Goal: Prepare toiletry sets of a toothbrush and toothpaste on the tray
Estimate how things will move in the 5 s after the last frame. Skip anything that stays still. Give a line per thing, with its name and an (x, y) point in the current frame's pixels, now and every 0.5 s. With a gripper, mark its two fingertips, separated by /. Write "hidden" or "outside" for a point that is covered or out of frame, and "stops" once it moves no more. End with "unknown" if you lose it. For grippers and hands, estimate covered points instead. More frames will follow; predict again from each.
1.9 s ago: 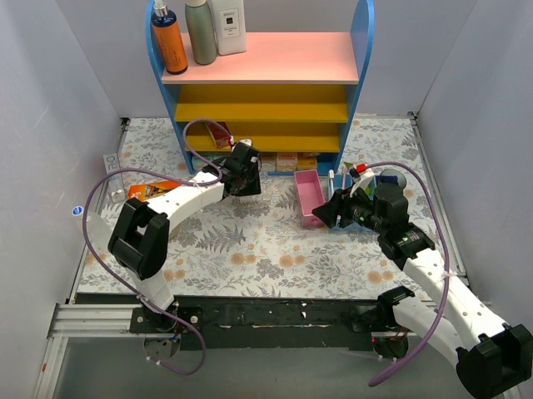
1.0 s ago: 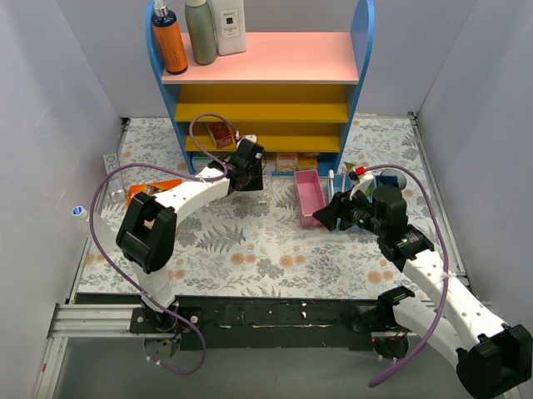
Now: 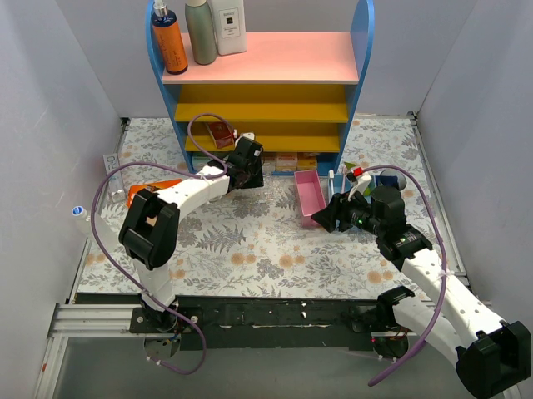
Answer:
clear plastic holder: (255, 187) (254, 186) (252, 187) (247, 188) (241, 187) stops
robot's left gripper: (250, 183)/(259, 182) (251, 182)/(255, 181) (248, 182)/(251, 182) (242, 185)/(245, 185) (236, 186)/(239, 186) (233, 186)/(238, 186) (231, 187)/(238, 186) (234, 186)/(239, 186) (233, 186)/(240, 186) (232, 184)/(241, 184) (233, 177)/(243, 177)

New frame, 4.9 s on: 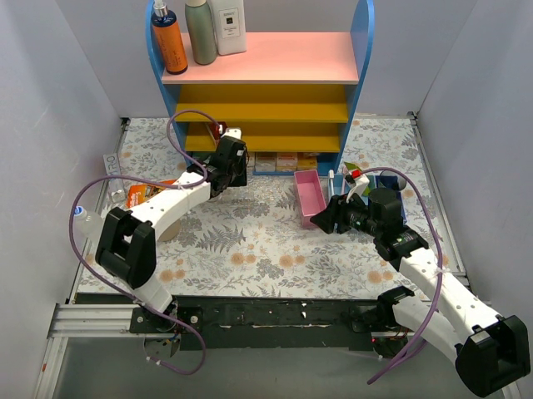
dark glass cup: (389, 185) (389, 185) (389, 185) (389, 185) (389, 185) (389, 185) (389, 186) (390, 187) (390, 186) (391, 180) (378, 172)
robot's left gripper: (233, 178)/(242, 177) (223, 161)/(234, 161) (176, 149)/(192, 144) (173, 152)/(190, 148) (175, 154)/(192, 150) stops
robot's right gripper: (311, 217)/(322, 213) (318, 196)/(333, 191) (363, 169)/(383, 168) (408, 172)/(428, 178) (396, 181)/(412, 185) (394, 184)/(405, 188) (398, 185)/(402, 187) (402, 186)/(402, 186) (404, 186)/(404, 186) (407, 178)/(407, 178) (401, 166)/(401, 166)

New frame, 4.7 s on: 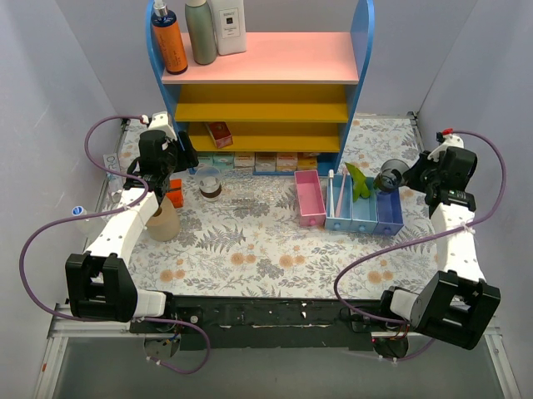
dark glass cup: (391, 176) (367, 168) (339, 162) (301, 173) (283, 180) (277, 183) (273, 183) (272, 181) (270, 180) stops
robot's right gripper: (406, 173)/(406, 173) (398, 158)/(398, 158) (354, 154)/(354, 154) (309, 166)/(309, 166) (294, 174)/(294, 174) (287, 180)/(287, 180) (284, 176)/(284, 176) (284, 175)/(284, 175) (282, 174)/(282, 174) stops

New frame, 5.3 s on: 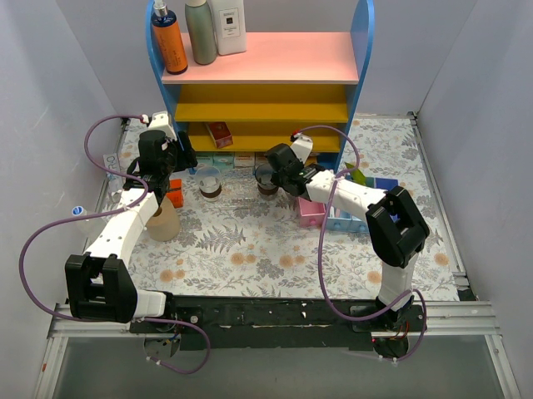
robot's right gripper: (279, 176)/(282, 177) (275, 172)/(283, 175) (272, 159)/(280, 159) (275, 164)/(281, 162) (276, 164)/(280, 162) (282, 170)/(287, 168) (279, 170)/(285, 168) (278, 172)/(282, 172) stops

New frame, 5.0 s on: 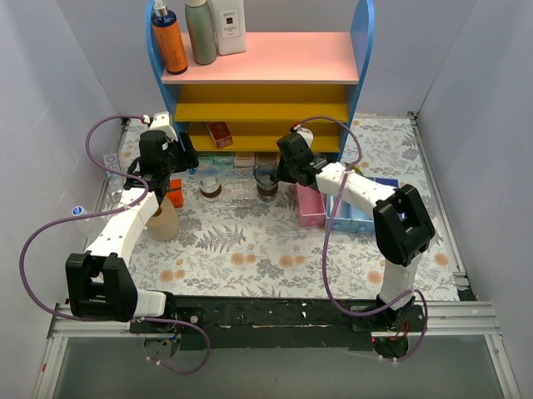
robot's left gripper: (178, 156)/(195, 153) (181, 156)/(198, 153) (181, 156)/(199, 153) (181, 156)/(199, 153) (184, 157)/(203, 154) (189, 155)/(209, 154) (192, 156)/(213, 156) stops
robot's right gripper: (280, 175)/(280, 175) (281, 176)/(281, 176) (279, 176)/(282, 177) (273, 172)/(289, 177) (279, 156)/(296, 158) (352, 150)/(368, 149) (350, 175)/(362, 173) (355, 172)/(366, 169) (358, 173)/(364, 171) stops

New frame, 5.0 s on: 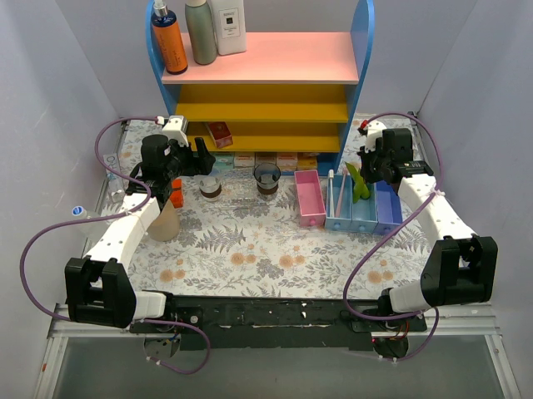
green toothpaste tube: (360, 186) (360, 182) (348, 163) (292, 159) (264, 171) (254, 182) (254, 188) stops
robot's left gripper: (193, 157)/(215, 158) (195, 157)/(217, 158) (203, 159)/(225, 161) (222, 158)/(240, 166) (244, 169)/(253, 186) (255, 176)/(265, 194) (262, 186)/(267, 197) (264, 192)/(266, 195) (264, 192)/(265, 196) (263, 188)/(265, 191) (264, 188)/(265, 191)
robot's right gripper: (362, 173)/(362, 173) (367, 166)/(367, 166) (354, 148)/(354, 148) (294, 145)/(294, 145) (262, 156)/(262, 156) (254, 164)/(254, 164) (255, 169)/(255, 169) (256, 169)/(256, 169) (265, 164)/(266, 154) (262, 168)/(262, 160) (257, 170)/(257, 166)

